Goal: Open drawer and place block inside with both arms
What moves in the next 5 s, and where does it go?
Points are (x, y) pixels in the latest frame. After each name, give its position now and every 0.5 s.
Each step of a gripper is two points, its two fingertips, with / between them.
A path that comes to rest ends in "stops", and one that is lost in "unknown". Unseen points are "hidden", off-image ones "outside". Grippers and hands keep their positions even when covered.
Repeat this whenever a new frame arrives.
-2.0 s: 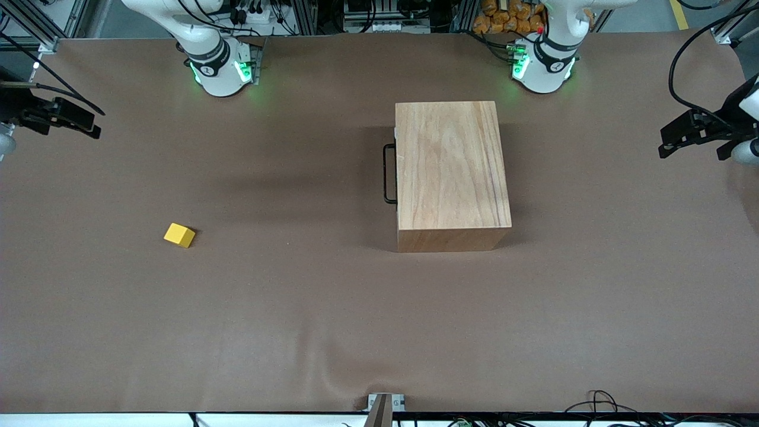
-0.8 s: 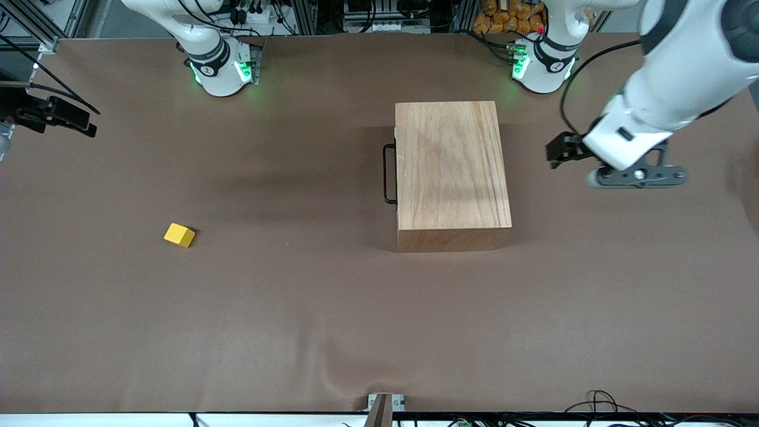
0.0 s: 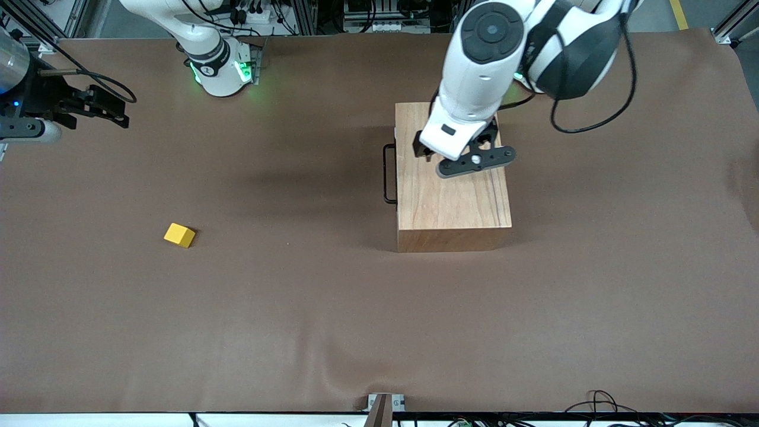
wooden drawer with black handle: (444, 174) (444, 174) (444, 174) (444, 174) (444, 174) (444, 174) (444, 174) (444, 174) (439, 174) (431, 174) (423, 174)
robot's left gripper: (427, 157)/(469, 148) (382, 159)/(421, 149) (359, 166)/(396, 155) (346, 169)/(381, 160) (350, 172)/(382, 166) (352, 173)/(384, 169) (354, 172)/(386, 167) (353, 174)/(385, 169) (348, 174)/(379, 171) (341, 172)/(373, 169) (331, 172)/(364, 170)
robot's right gripper: (79, 125)/(126, 123) (81, 125)/(129, 123) (75, 121)/(123, 119) (66, 117)/(114, 117) (60, 119)/(107, 121) (46, 99)/(91, 103) (61, 110)/(104, 114) (88, 143)/(127, 148) (108, 163)/(145, 168) (136, 192)/(169, 196) (157, 212)/(186, 221)

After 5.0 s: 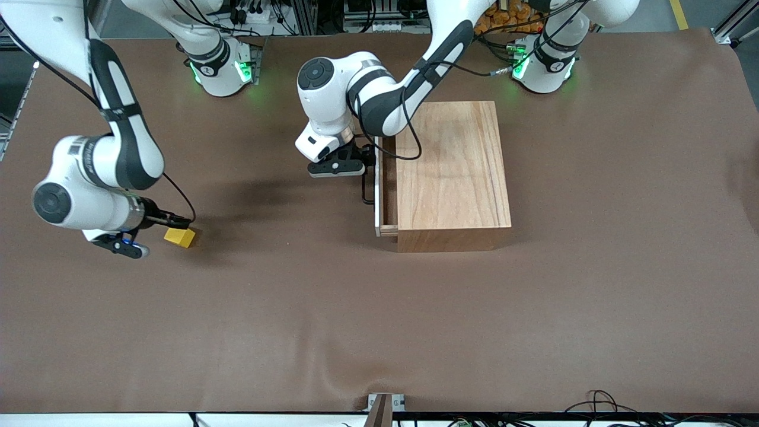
yellow block: (179, 235) (179, 235) (179, 235) (179, 235) (179, 235) (179, 235) (177, 235) (172, 234) (175, 213) (215, 186) (293, 176)
wooden drawer with black handle: (423, 174) (418, 174) (412, 174) (402, 174) (389, 174) stops
robot's left gripper: (331, 172)/(364, 170) (325, 171)/(358, 169) (319, 170)/(352, 169) (310, 169)/(343, 169) (297, 166)/(330, 167) (281, 155)/(314, 158) (270, 149)/(307, 150) (293, 153)/(334, 153) (359, 171)/(404, 170) (435, 183)/(481, 186) (517, 177)/(565, 182)
robot's right gripper: (157, 212)/(187, 221) (171, 216)/(198, 227) (168, 224)/(197, 233) (167, 230)/(195, 237) (174, 232)/(191, 236) (174, 232)/(190, 236) (173, 232)/(189, 236) (167, 231)/(184, 235) (155, 213)/(174, 216) (201, 183)/(224, 180) (285, 174)/(306, 166)

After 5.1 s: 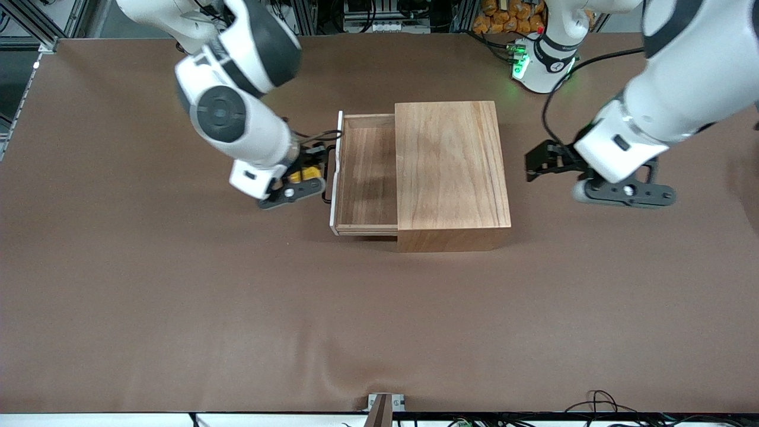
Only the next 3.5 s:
yellow block: (306, 174) (362, 174) (372, 182) (371, 183) (365, 179) stops
robot's left gripper: (531, 177)/(578, 182) (591, 164)/(639, 169) (622, 125)/(673, 128) (633, 103)/(686, 104) (662, 133)/(716, 134) (666, 141)/(718, 137) stops
robot's right gripper: (298, 172)/(320, 164) (350, 170)/(371, 166) (359, 177)/(379, 173) (353, 178)/(383, 175) (323, 166)/(361, 165) (211, 177)/(253, 175) (120, 164)/(168, 158) (83, 148)/(134, 143)

